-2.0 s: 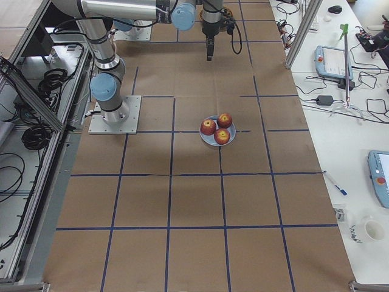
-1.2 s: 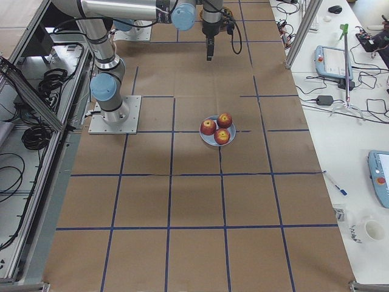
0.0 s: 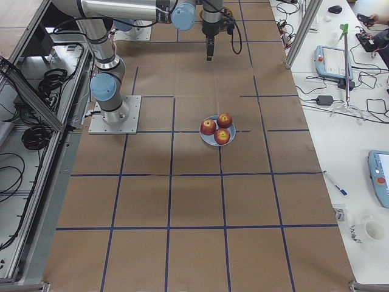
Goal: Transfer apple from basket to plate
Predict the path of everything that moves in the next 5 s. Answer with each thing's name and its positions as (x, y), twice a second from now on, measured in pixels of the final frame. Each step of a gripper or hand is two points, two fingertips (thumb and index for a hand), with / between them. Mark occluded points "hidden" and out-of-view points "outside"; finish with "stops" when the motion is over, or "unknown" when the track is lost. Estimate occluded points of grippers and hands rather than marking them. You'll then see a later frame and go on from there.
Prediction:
person's hand: (371, 18)/(369, 19) (353, 8)/(351, 9) (351, 6)/(349, 6) (352, 7)/(350, 8) (353, 9)/(351, 11) (355, 11)/(353, 13) (358, 15)/(355, 16) (361, 19)/(359, 20) (365, 27)/(362, 29) (366, 31)/(365, 34) (368, 33)/(366, 36)
robot's left gripper: outside outside outside outside/(200, 5) (210, 4)/(205, 11) (215, 12)/(210, 19) (218, 14)/(213, 21) (216, 17)/(212, 24) (215, 19)/(212, 24) (218, 19)/(216, 23) (220, 23)/(219, 28)

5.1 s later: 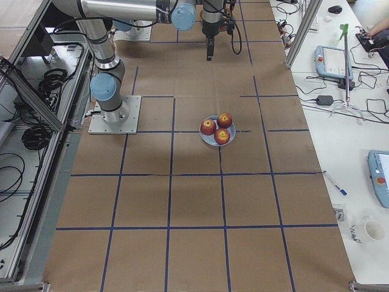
red-yellow apple: (222, 21) (219, 40) (217, 54) (216, 60) (216, 62) stops
robot's left gripper: (220, 26)/(219, 30) (217, 46)/(216, 51) (215, 59)/(214, 64) (214, 64)/(214, 69) (215, 60)/(214, 70) (216, 42)/(214, 52) (204, 2)/(202, 11) outside outside outside outside
robot's right gripper: (209, 48)/(209, 60) (209, 48)/(209, 60) (209, 48)/(209, 60) (209, 48)/(209, 60) (209, 48)/(209, 61) (209, 48)/(209, 61) (213, 46)/(213, 58) (220, 38)/(221, 49) (222, 41)/(222, 51) (216, 50)/(216, 60) (217, 59)/(217, 68)

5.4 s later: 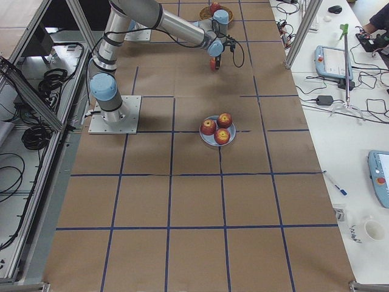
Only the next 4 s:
red-yellow apple: (216, 63) (217, 74) (219, 84) (221, 95) (220, 105) (220, 115) (219, 120) stops
robot's right gripper: (217, 61)/(217, 70) (219, 60)/(219, 65) (222, 65)/(223, 71) (223, 96)/(224, 103) (222, 115)/(223, 123) (222, 120)/(223, 128) (221, 115)/(224, 129) (223, 94)/(225, 109) (216, 60)/(218, 72)

